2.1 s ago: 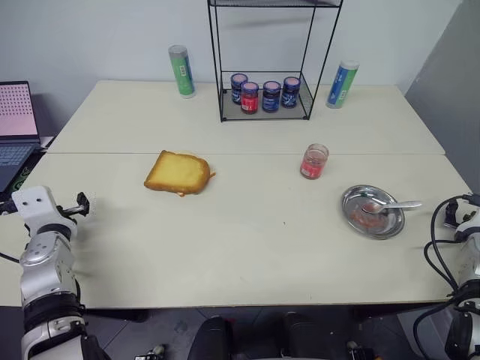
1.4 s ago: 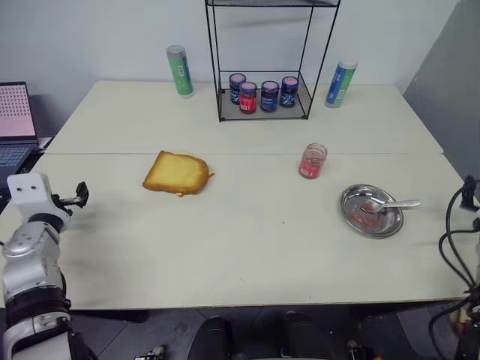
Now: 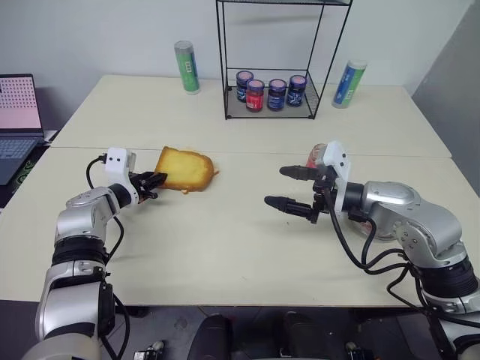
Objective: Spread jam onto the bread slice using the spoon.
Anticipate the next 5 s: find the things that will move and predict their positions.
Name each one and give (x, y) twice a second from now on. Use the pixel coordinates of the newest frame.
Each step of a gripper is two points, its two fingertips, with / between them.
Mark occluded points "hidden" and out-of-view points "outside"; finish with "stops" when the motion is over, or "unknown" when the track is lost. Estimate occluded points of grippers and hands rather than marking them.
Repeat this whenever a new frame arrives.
golden toasted bread slice: (184, 169) (220, 191) (264, 218) (277, 208) (283, 214) stops
metal spoon: hidden hidden (389, 205) (389, 205) (389, 205) (389, 205) (391, 207) (392, 209) (392, 208) (395, 205) (390, 174)
left gripper: (167, 175)/(163, 182) (200, 181)/(200, 188) (241, 189)/(245, 196) (264, 184)/(265, 190) (270, 187)/(272, 196) (262, 155)/(264, 182) (280, 158)/(290, 191) (302, 176)/(317, 211) (301, 174)/(315, 211) (300, 173)/(314, 210) (287, 165)/(302, 199)
right gripper: (279, 170)/(264, 200) (307, 177)/(292, 207) (341, 187)/(325, 217) (343, 198)/(325, 223) (343, 195)/(324, 219) (364, 185)/(341, 202) (395, 186)/(384, 201) (403, 193)/(412, 216) (399, 193)/(404, 206) (405, 192)/(407, 201) (402, 158)/(404, 167)

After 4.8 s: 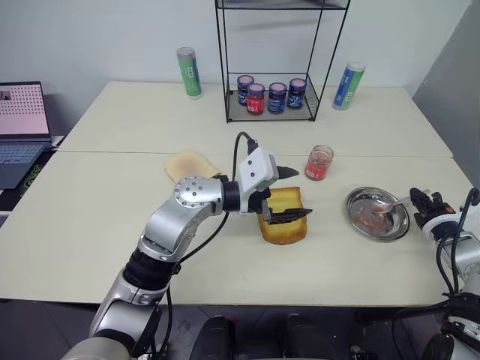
metal spoon: (399, 202) (377, 134) (355, 129) (334, 141) (316, 154) (315, 154) (316, 153) (319, 151) (324, 145) (333, 138) (339, 136)
left gripper: (299, 173)/(313, 210) (269, 151)/(286, 182) (260, 147)/(280, 175) (258, 146)/(279, 174) (255, 146)/(277, 173) (256, 146)/(279, 172) (257, 146)/(280, 173) (259, 146)/(282, 173) (259, 146)/(281, 174) stops
right gripper: (411, 189)/(413, 198) (390, 112)/(390, 121) (364, 108)/(364, 117) (337, 123)/(338, 130) (315, 137)/(316, 144) (311, 138)/(314, 145) (314, 139)/(317, 145) (324, 136)/(325, 143) (334, 128)/(334, 136) (346, 122)/(345, 131) (353, 121)/(352, 131)

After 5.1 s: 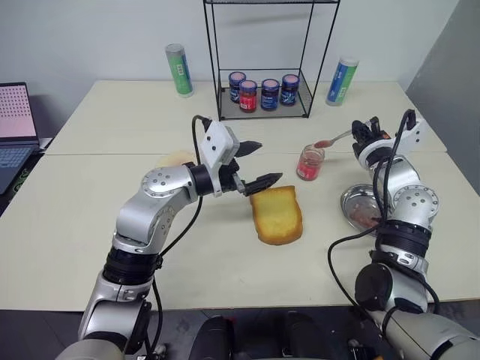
metal spoon: (341, 136) (341, 130) (326, 119) (289, 187) (289, 187) (284, 186) (294, 204) (295, 186) (289, 195) (288, 184) (291, 190)
left gripper: (263, 145)/(283, 174) (261, 142)/(281, 172) (242, 153)/(258, 188) (231, 205)/(247, 238) (224, 212)/(243, 242) (228, 204)/(246, 236) (231, 200)/(250, 231) (234, 199)/(252, 230) (233, 199)/(251, 230) (234, 196)/(252, 227) (236, 193)/(254, 225)
right gripper: (355, 121)/(353, 131) (356, 117)/(354, 126) (343, 99)/(341, 108) (293, 164)/(296, 173) (289, 168)/(293, 176) (289, 168)/(293, 176) (300, 185)/(303, 193) (300, 167)/(302, 175) (294, 177)/(297, 185) (293, 166)/(295, 174) (296, 172)/(299, 180)

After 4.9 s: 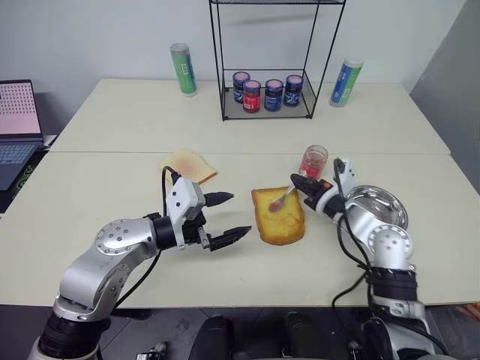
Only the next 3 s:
metal spoon: (287, 193) (311, 180) (398, 186) (399, 195) (399, 205) (397, 207) (389, 204)
left gripper: (234, 195)/(252, 227) (245, 184)/(260, 218) (299, 189)/(300, 233) (307, 190)/(308, 233) (314, 192)/(317, 233) (315, 193)/(318, 234) (249, 178)/(259, 212)
right gripper: (291, 175)/(294, 184) (318, 159)/(320, 167) (411, 169)/(411, 178) (411, 180)/(411, 189) (411, 191)/(410, 200) (415, 186)/(416, 201) (421, 164)/(442, 165)

